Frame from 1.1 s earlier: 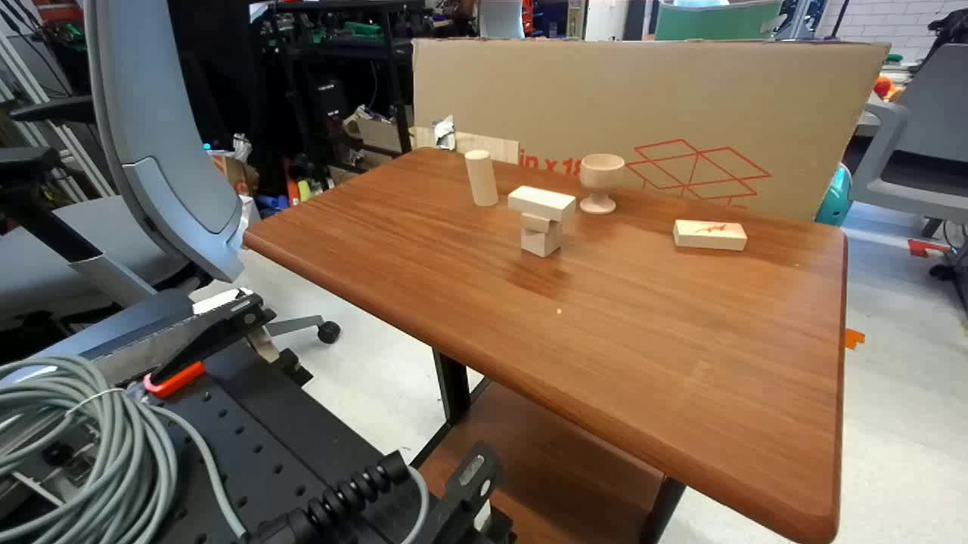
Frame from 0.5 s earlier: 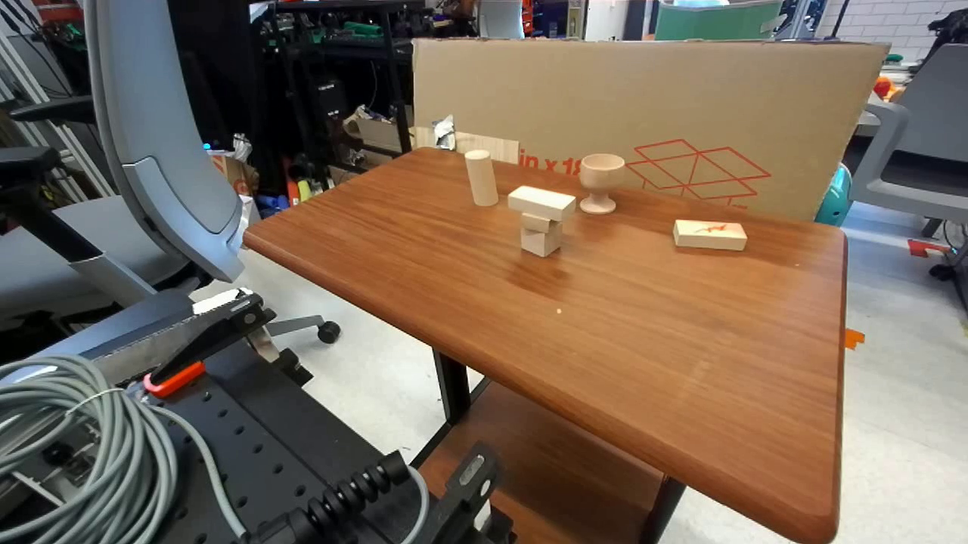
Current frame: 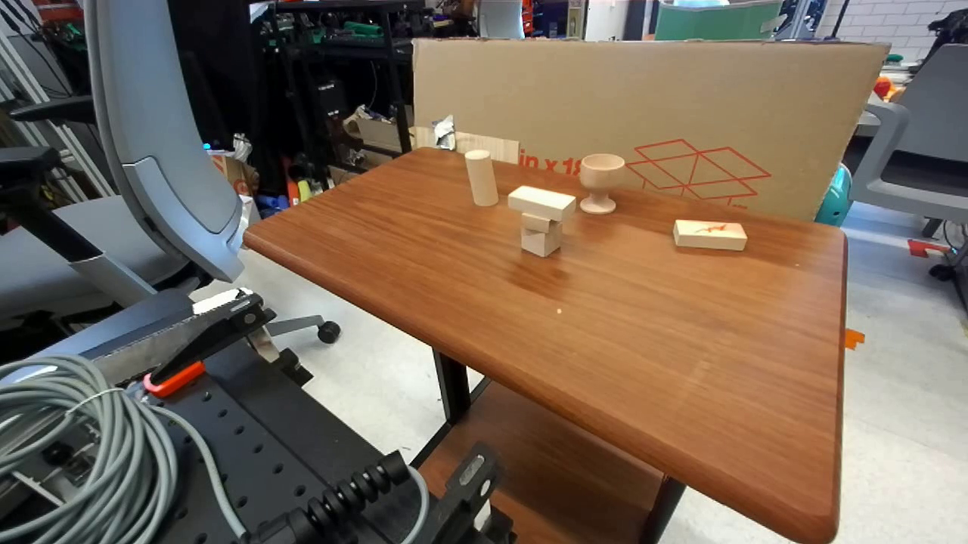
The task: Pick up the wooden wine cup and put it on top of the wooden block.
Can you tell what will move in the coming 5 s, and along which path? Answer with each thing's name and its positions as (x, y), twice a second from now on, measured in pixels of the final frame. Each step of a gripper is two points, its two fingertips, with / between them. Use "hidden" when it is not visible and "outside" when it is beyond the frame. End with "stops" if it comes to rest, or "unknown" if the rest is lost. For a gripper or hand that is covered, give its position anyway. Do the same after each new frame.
wooden wine cup: (600, 181) (600, 181) (600, 181) (600, 181) (600, 181) (600, 181) (600, 181) (600, 181) (600, 181) (602, 183) (603, 133)
gripper: outside outside outside outside outside (672, 70)/(578, 63) (657, 126)/(573, 115) (640, 156)/(562, 145) (642, 174)/(566, 165) (623, 191)/(581, 186) (627, 141)/(582, 138)

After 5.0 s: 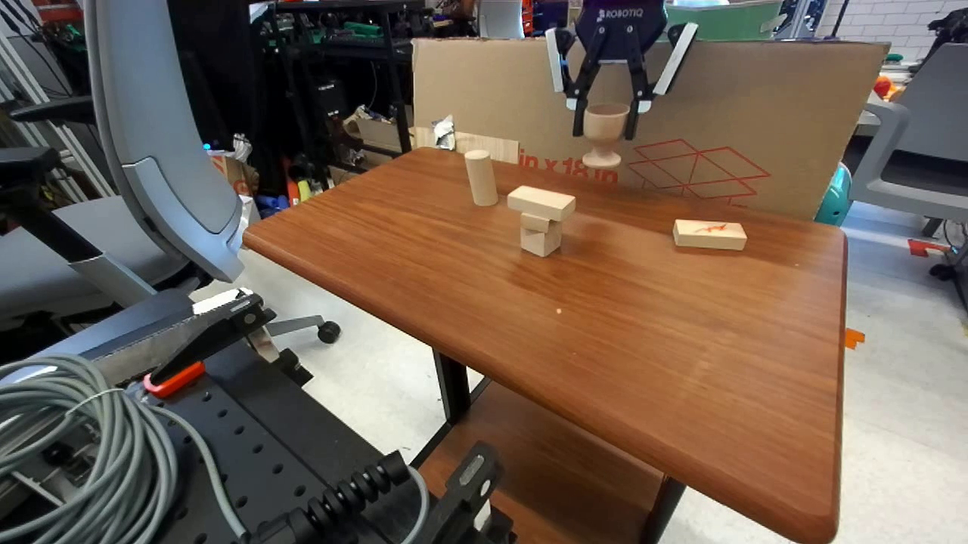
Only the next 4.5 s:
wooden wine cup: (603, 133) (547, 99) (499, 113) (488, 115) (480, 119) (478, 122) (475, 127) stops
gripper: (627, 141)/(582, 138) (571, 106)/(525, 105) (523, 119)/(479, 117) (511, 119)/(468, 118) (500, 124)/(459, 124) (501, 122)/(461, 123) (495, 132)/(456, 133) (508, 121)/(445, 123) (516, 33)/(438, 41) unknown

